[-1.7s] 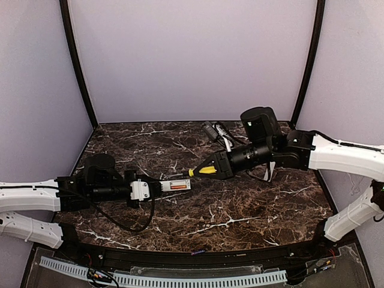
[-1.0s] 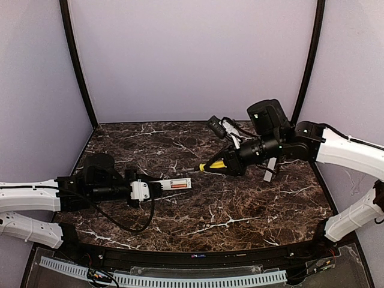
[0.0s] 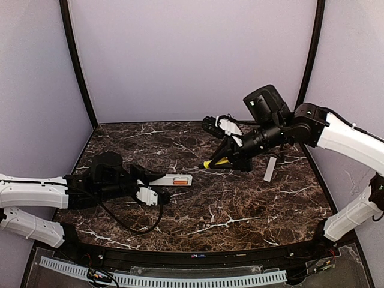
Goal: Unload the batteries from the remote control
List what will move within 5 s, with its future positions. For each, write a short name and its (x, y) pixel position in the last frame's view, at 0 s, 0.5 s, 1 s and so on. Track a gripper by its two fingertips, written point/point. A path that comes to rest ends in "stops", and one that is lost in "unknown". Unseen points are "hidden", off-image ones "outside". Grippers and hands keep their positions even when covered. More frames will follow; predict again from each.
white remote control: (170, 180) (170, 182) (170, 183) (169, 188) (168, 194) (166, 199) (165, 203) (165, 206) (166, 206) stops
yellow screwdriver: (212, 163) (206, 168) (200, 173) (197, 179) (195, 185) (193, 191) (191, 197) (191, 201) stops
orange battery: (180, 182) (180, 184) (180, 186) (179, 191) (178, 197) (177, 203) (175, 208) (174, 211) (175, 210) stops
robot's left gripper: (164, 175)/(164, 183) (163, 174)/(163, 183) (163, 177)/(163, 187) (162, 180)/(162, 190) (162, 184)/(162, 194) (163, 192)/(161, 201) (163, 198)/(160, 206) (161, 202)/(158, 209) (163, 201)/(160, 208) stops
robot's right gripper: (210, 166)/(210, 163) (202, 171)/(202, 168) (200, 175)/(200, 171) (200, 178)/(200, 174) (199, 183)/(199, 179) (196, 192)/(196, 189) (193, 199)/(193, 196) (193, 204)/(193, 201) stops

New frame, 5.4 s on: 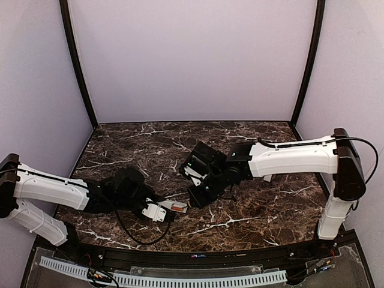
yellow screwdriver: (193, 202) (194, 202) (198, 206) (202, 211) (202, 211) (198, 207) (203, 201) (221, 177) (236, 158) (231, 150) (228, 148)
orange battery: (177, 209) (177, 208) (179, 210) (181, 212) (181, 218) (177, 227) (173, 231) (170, 232) stops
robot's right gripper: (192, 205)/(195, 203) (191, 205)/(194, 204) (197, 208)/(201, 208) (201, 208)/(204, 209) (204, 213)/(206, 214) (198, 207)/(201, 208) (202, 203)/(204, 203) (221, 177)/(224, 177) (235, 156)/(238, 155) (230, 150)/(233, 150) (226, 149)/(229, 149)

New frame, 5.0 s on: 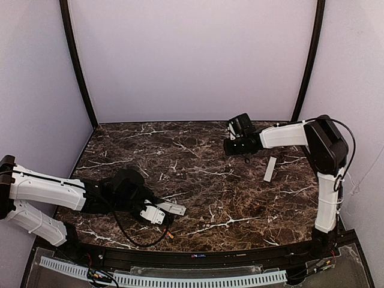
white remote control: (168, 207) (168, 207) (167, 207) (167, 203) (167, 191) (168, 176) (155, 139) (152, 148) (152, 159) (153, 163) (153, 163)
yellow screwdriver: (228, 148) (227, 160) stops
robot's left gripper: (163, 201)/(160, 209) (163, 201)/(160, 209) (162, 201)/(159, 208) (162, 198)/(160, 206) (163, 187)/(161, 195) (161, 172)/(162, 181) (148, 142)/(154, 147) (146, 149)/(153, 150) (147, 162)/(153, 161) (142, 163)/(162, 162) (135, 141)/(158, 143)
robot's right gripper: (226, 149)/(229, 149) (224, 158)/(229, 158) (223, 157)/(230, 156) (229, 133)/(250, 131) (267, 140)/(289, 137) (284, 155)/(304, 153) (287, 149)/(307, 148) (289, 148)/(310, 148) stops

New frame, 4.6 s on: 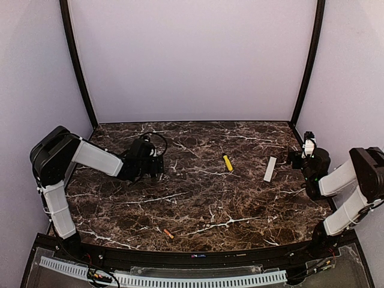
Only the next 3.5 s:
robot's left gripper: (141, 162)/(162, 162) (130, 133)/(153, 135) (88, 140)/(107, 140) (85, 152)/(106, 153) (89, 155)/(109, 157) stops

